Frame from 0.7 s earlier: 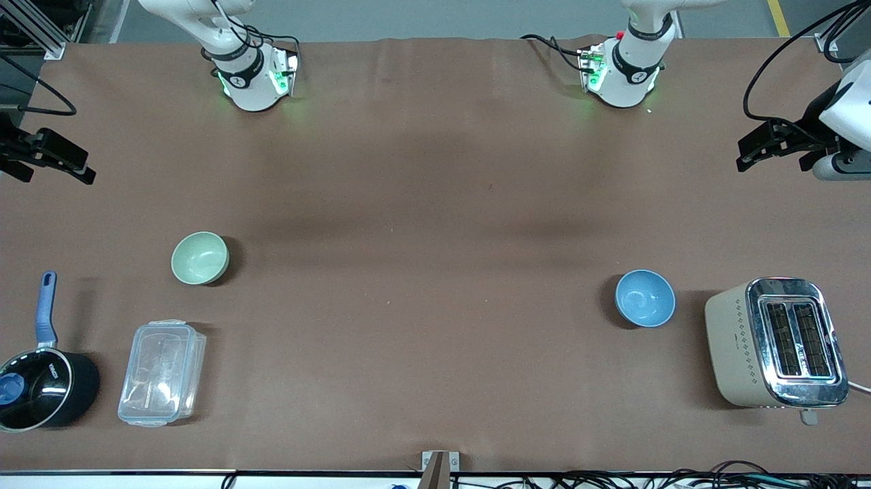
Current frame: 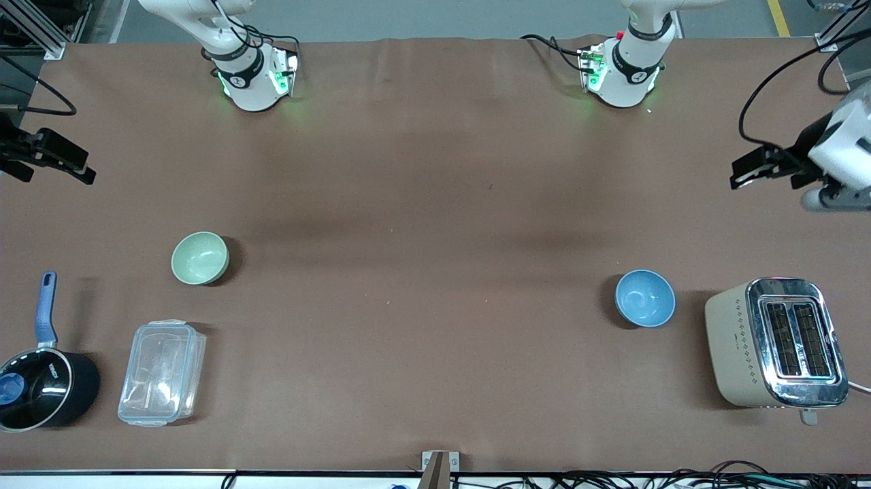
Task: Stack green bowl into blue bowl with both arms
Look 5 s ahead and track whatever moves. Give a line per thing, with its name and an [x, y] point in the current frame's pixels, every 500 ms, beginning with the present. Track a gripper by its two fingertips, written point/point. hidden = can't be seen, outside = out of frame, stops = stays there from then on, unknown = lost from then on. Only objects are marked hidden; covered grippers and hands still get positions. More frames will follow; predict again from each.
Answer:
green bowl: [200, 258] [200, 258] [200, 258] [200, 258] [200, 258] [195, 247] [191, 236] [270, 237] [354, 240] [401, 251] [411, 263]
blue bowl: [645, 297] [645, 297] [643, 298] [633, 300] [622, 302] [527, 289] [430, 276] [420, 272] stops
robot's left gripper: [733, 186]/[789, 186] [683, 259]/[729, 258] [664, 283]/[703, 283] [651, 295]/[672, 294] [647, 300]/[649, 300] [540, 295]/[542, 294] [451, 269]/[453, 269] [432, 271]/[448, 264] [513, 322]/[549, 303] [642, 303]/[687, 288] [699, 248]/[755, 242]
robot's right gripper: [34, 177]/[91, 179] [51, 201]/[104, 201] [102, 251]/[144, 249] [152, 260]/[188, 259] [172, 263]/[188, 263] [177, 258]/[180, 258] [164, 238]/[166, 238] [245, 235]/[247, 235] [332, 238]/[334, 238] [383, 250]/[385, 251] [386, 261]/[389, 262]

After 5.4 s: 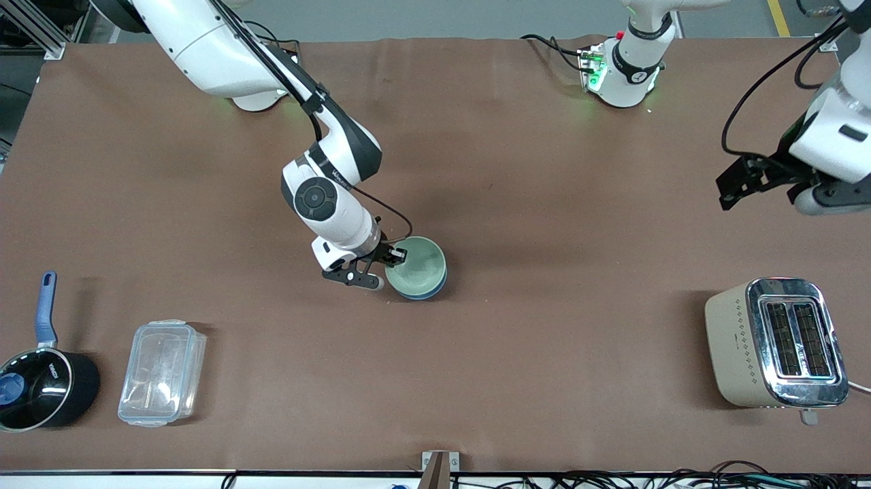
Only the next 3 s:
robot's left gripper: [725, 206]/[787, 200] [709, 188]/[768, 184] [703, 174]/[763, 172] [704, 173]/[765, 172] [702, 172]/[763, 171] stops
robot's right gripper: [390, 263]/[392, 263] [390, 267]/[392, 267] [386, 267]/[396, 268] [333, 254]/[371, 261] [163, 231]/[215, 238] [72, 182]/[129, 184] [73, 179]/[130, 180]

